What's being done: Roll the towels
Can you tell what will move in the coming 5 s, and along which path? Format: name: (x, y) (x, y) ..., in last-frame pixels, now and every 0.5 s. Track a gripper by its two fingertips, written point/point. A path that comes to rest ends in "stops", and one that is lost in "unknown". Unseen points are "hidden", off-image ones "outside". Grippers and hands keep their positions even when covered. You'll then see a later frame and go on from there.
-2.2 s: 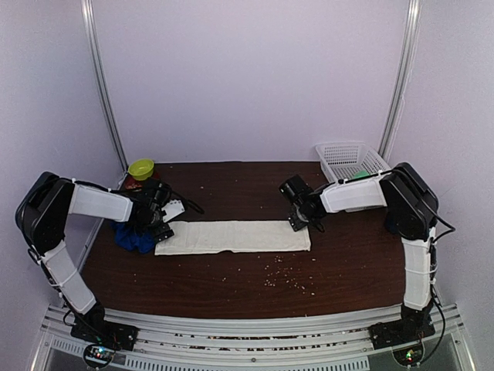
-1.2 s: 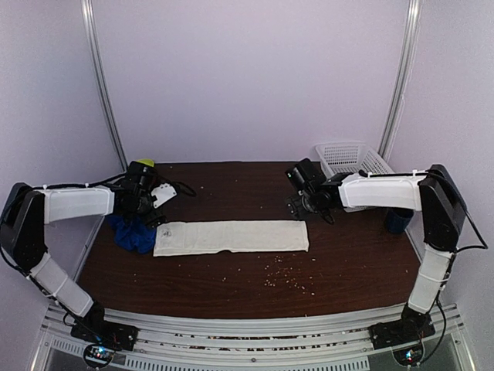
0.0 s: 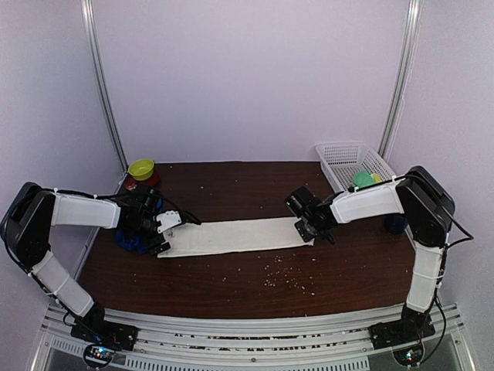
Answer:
white towel: (235, 237) (235, 237) (235, 237) (235, 237) (235, 237) (239, 236) (245, 234) (251, 233) (243, 234) (235, 235) (231, 236)
blue towel: (135, 230) (135, 230) (134, 229) (130, 225) (123, 222) stops
robot's left gripper: (156, 221)/(166, 248) (152, 197)/(165, 221) (140, 199)/(157, 220) (125, 200)/(142, 220) (122, 197)/(140, 216) (123, 192)/(143, 210) (122, 199)/(142, 218) stops
robot's right gripper: (309, 228)/(333, 214) (306, 211)/(334, 202) (297, 226)/(319, 223) (294, 230)/(314, 230) (298, 231)/(315, 233) (301, 232)/(308, 233) (314, 230)/(314, 230) (317, 198)/(318, 198) (257, 206)/(258, 206) (227, 214)/(228, 213) (219, 229)/(220, 229)

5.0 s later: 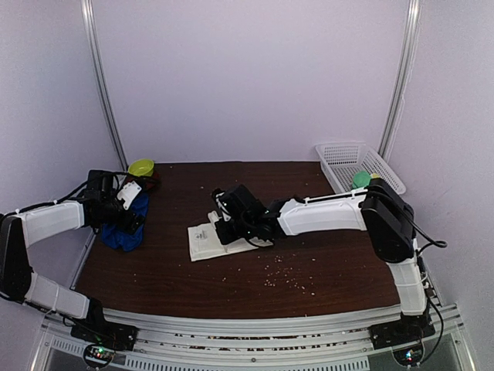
robot's left gripper: (124, 202)/(144, 221) (124, 202)/(144, 221) (125, 203)/(144, 221) (135, 196)/(153, 214) (183, 196)/(194, 210) (197, 215)/(205, 221) (195, 223)/(202, 227) (198, 227)/(199, 227) (196, 223)/(196, 223) (188, 224)/(192, 227) (176, 207)/(191, 220)
robot's right gripper: (220, 229)/(220, 229) (212, 231)/(212, 231) (203, 234)/(209, 232) (203, 240)/(214, 235) (247, 221)/(264, 216) (260, 226)/(278, 221) (260, 224)/(279, 219) (260, 224)/(279, 219) (261, 226)/(279, 220) (257, 229)/(277, 222) (250, 219)/(272, 210)

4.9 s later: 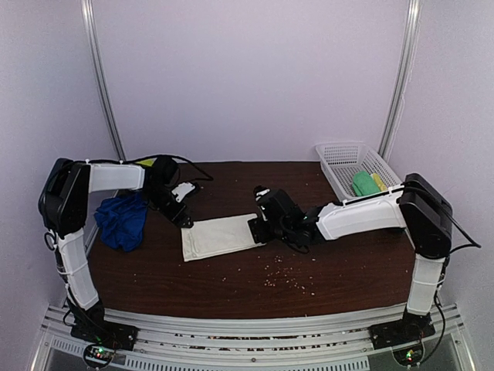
white towel: (223, 237) (223, 237) (223, 233) (223, 232) (223, 229) (223, 228) (224, 227) (239, 226) (244, 226) stops
robot's left gripper: (178, 215)/(192, 226) (178, 213)/(193, 228) (176, 214)/(192, 230) (186, 195)/(200, 214) (194, 166)/(209, 188) (173, 176)/(190, 197) (152, 200)/(170, 220) (157, 201)/(173, 223) (178, 207)/(185, 238) (217, 238)/(210, 264) (230, 239)/(223, 260)
robot's right gripper: (252, 226)/(274, 217) (246, 219)/(268, 209) (251, 222)/(271, 212) (255, 226)/(277, 216) (250, 234)/(275, 222) (235, 216)/(261, 203) (222, 212)/(246, 199) (245, 211)/(271, 203) (246, 198)/(274, 191) (284, 201)/(315, 192) (296, 201)/(328, 192)

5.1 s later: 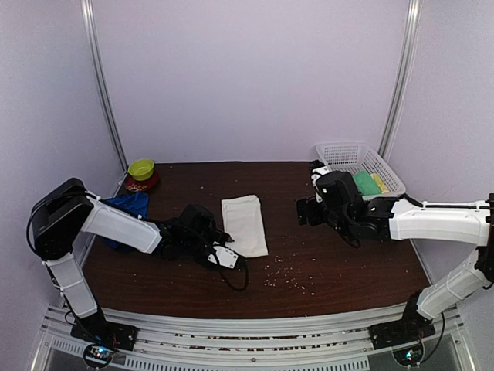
white towel: (244, 226) (245, 226) (240, 231) (237, 230) (236, 232) (235, 233) (233, 234) (231, 238) (230, 236) stops
robot's left gripper: (232, 241)/(225, 260) (231, 250)/(230, 252) (224, 258)/(224, 258) (220, 247)/(220, 247) (218, 255)/(218, 255) (218, 254)/(218, 255) (218, 248)/(214, 262) (209, 243)/(204, 268) (205, 242)/(202, 265) (207, 241)/(205, 262) (209, 249)/(208, 263)
robot's right gripper: (296, 203)/(328, 194) (298, 202)/(329, 192) (281, 238)/(303, 213) (262, 275)/(266, 243) (250, 275)/(251, 252) (249, 265)/(250, 254) (247, 264)/(247, 263) (240, 265)/(240, 264) (241, 264)/(241, 263) (239, 260)/(240, 259) (238, 260)/(238, 259)

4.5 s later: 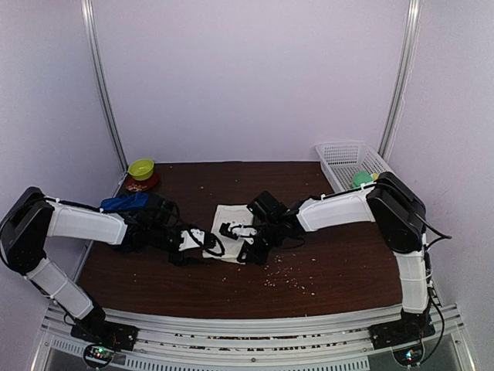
robot's left gripper: (207, 241)/(205, 262) (209, 249)/(208, 263) (210, 250)/(209, 259) (211, 256)/(211, 257) (212, 256)/(212, 257) (213, 258)/(213, 259) (213, 257)/(213, 258) (212, 256)/(212, 256) (212, 255)/(212, 256) (212, 251)/(212, 254) (204, 241)/(206, 248)
robot's right gripper: (239, 260)/(240, 259) (238, 260)/(238, 259) (238, 260)/(239, 259) (239, 260)/(240, 259) (240, 260)/(243, 255) (250, 257)/(256, 249) (248, 264)/(250, 253) (233, 252)/(234, 252) (236, 250)/(236, 250) stops

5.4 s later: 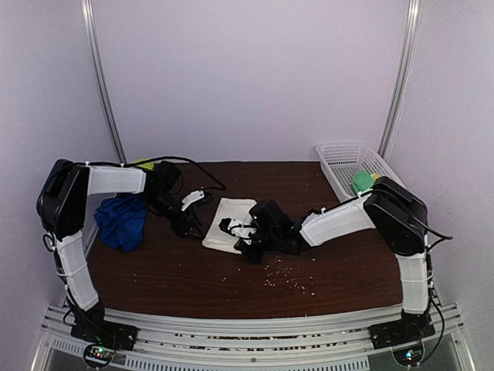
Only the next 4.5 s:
robot's left gripper: (201, 227)/(204, 238) (205, 223)/(208, 237) (203, 225)/(209, 238) (197, 217)/(206, 234) (195, 217)/(197, 237) (206, 231)/(205, 247) (209, 231)/(207, 245) (210, 228)/(209, 240) (213, 233)/(212, 239) (216, 238)/(216, 240)
robot's right gripper: (237, 247)/(237, 247) (237, 245)/(237, 245) (235, 245)/(235, 245) (236, 244)/(236, 244) (238, 242)/(238, 242) (239, 240)/(239, 240) (240, 240)/(240, 240) (241, 240)/(241, 240) (241, 240)/(241, 239) (243, 241)/(246, 238)

